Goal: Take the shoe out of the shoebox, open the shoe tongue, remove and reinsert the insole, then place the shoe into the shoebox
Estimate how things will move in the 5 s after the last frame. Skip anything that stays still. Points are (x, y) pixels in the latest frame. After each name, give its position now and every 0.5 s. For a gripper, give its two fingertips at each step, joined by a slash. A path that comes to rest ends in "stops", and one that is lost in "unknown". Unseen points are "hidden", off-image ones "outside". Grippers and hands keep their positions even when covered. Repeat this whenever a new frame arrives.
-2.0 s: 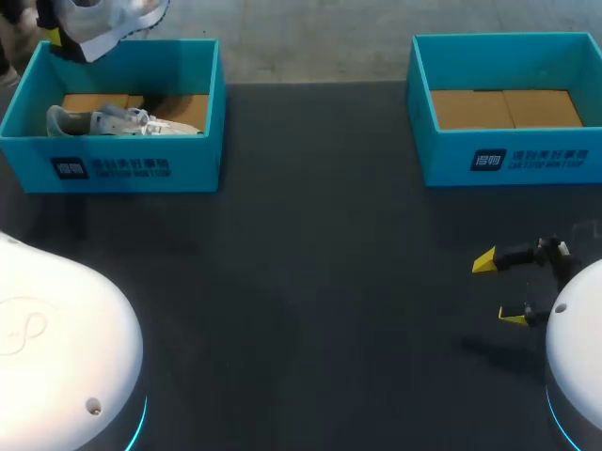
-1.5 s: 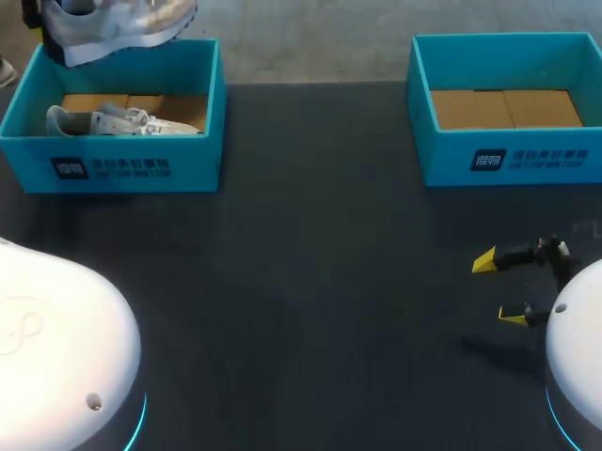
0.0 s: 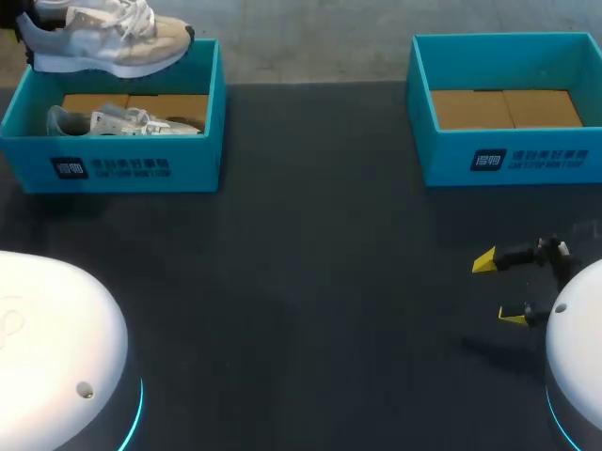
white and beige sneaker: (105, 38) (108, 48) (108, 55) (104, 49) (103, 40) (108, 38) (116, 43) (121, 52) (125, 59) (128, 67) (131, 73)
robot's left gripper: (28, 38)/(18, 37) (35, 52)/(26, 51) (38, 62)/(28, 61) (32, 53)/(23, 52) (30, 43)/(21, 42) (40, 41)/(31, 41) (48, 46)/(39, 45) (54, 54)/(45, 53) (57, 63)/(49, 62) (63, 67)/(54, 66) (65, 72)/(57, 72)

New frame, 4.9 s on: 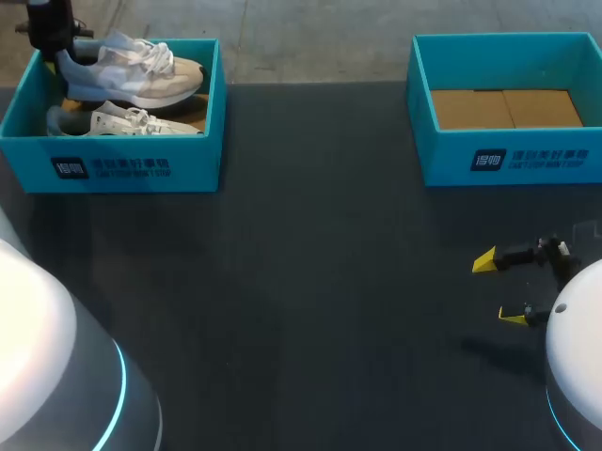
white and beige sneaker: (131, 72) (133, 77) (136, 82) (138, 86) (139, 87) (139, 87) (137, 91) stops
robot's left gripper: (65, 71)/(57, 70) (68, 76)/(59, 76) (72, 83)/(64, 82) (75, 87)/(67, 87) (79, 91)/(71, 91) (80, 93)/(72, 93) (82, 88)/(65, 89) (84, 80)/(64, 81) (88, 74)/(55, 74) (87, 58)/(48, 58) (82, 45)/(37, 46)

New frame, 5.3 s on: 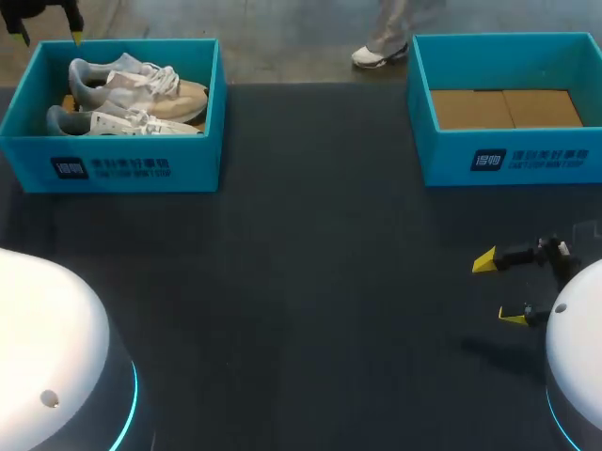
robot's left gripper: (74, 41)/(28, 42) (57, 52)/(10, 53) (51, 60)/(1, 58) (51, 73)/(3, 70) (49, 91)/(2, 88) (60, 105)/(15, 102) (66, 115)/(24, 112) (67, 120)/(28, 118) (69, 124)/(32, 122) (74, 127)/(38, 125) (77, 130)/(42, 127)

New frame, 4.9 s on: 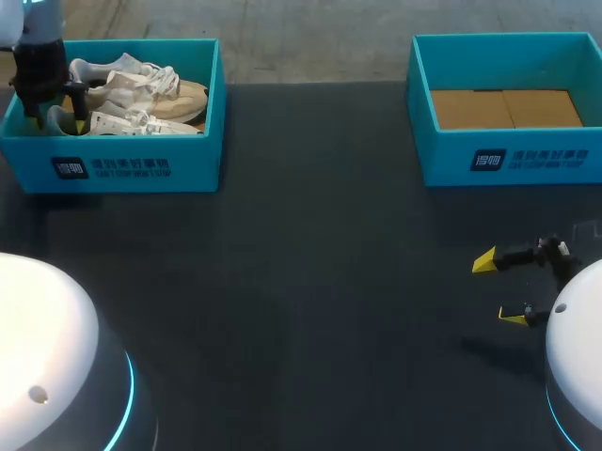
white sneaker with black logo: (125, 133) (125, 133) (125, 133) (126, 133) (126, 133) (129, 133) (125, 126) (115, 111) (104, 91) (92, 74) (89, 80)
robot's left gripper: (77, 129)/(42, 127) (77, 135)/(43, 133) (78, 139)/(45, 138) (71, 144)/(50, 142) (63, 145)/(52, 144) (64, 142)/(54, 141) (59, 136)/(48, 135) (48, 118)/(38, 118) (36, 98)/(25, 98) (17, 80)/(5, 80) (4, 84)/outside

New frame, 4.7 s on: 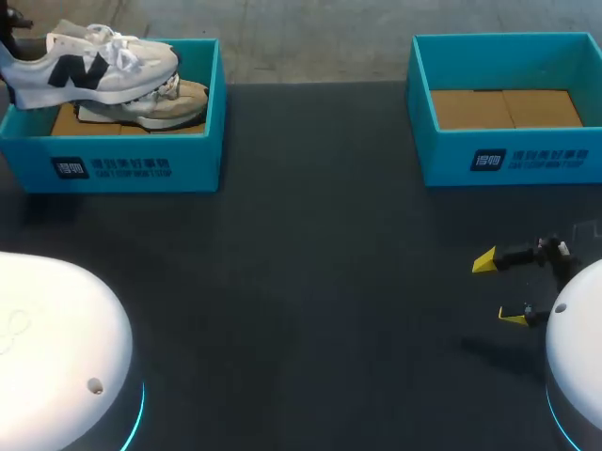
white sneaker with black logo: (87, 67) (91, 89) (95, 119) (97, 139) (123, 161) (174, 206) (227, 250) (264, 273) (290, 288) (303, 296) (311, 297)
robot's left gripper: (8, 75)/outside (5, 94)/outside (11, 122)/outside (12, 133)/(0, 131) (38, 156)/(26, 154) (94, 203)/(83, 201) (141, 246)/(129, 243) (180, 271)/(169, 269) (209, 285)/(197, 283) (220, 290)/(209, 288) (226, 294)/(215, 292)

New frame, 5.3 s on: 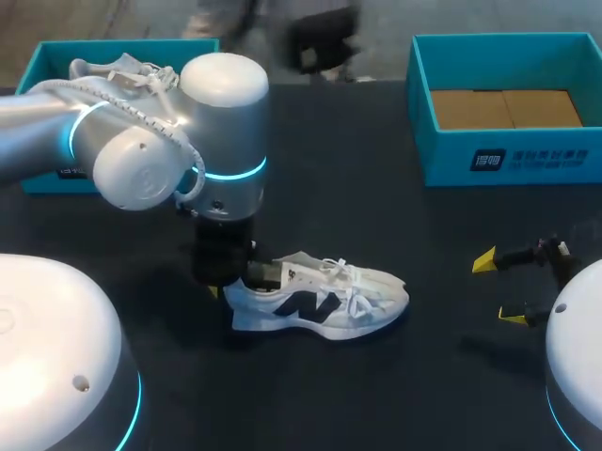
robot's left gripper: (231, 294)/(220, 292) (239, 295)/(228, 293) (246, 296)/(228, 293) (260, 287)/(210, 280) (248, 262)/(195, 266) (227, 240)/(176, 261) (223, 240)/(173, 262) (197, 217)/(155, 257) (188, 234)/(160, 282) (184, 249)/(158, 296) (188, 267)/(164, 313)

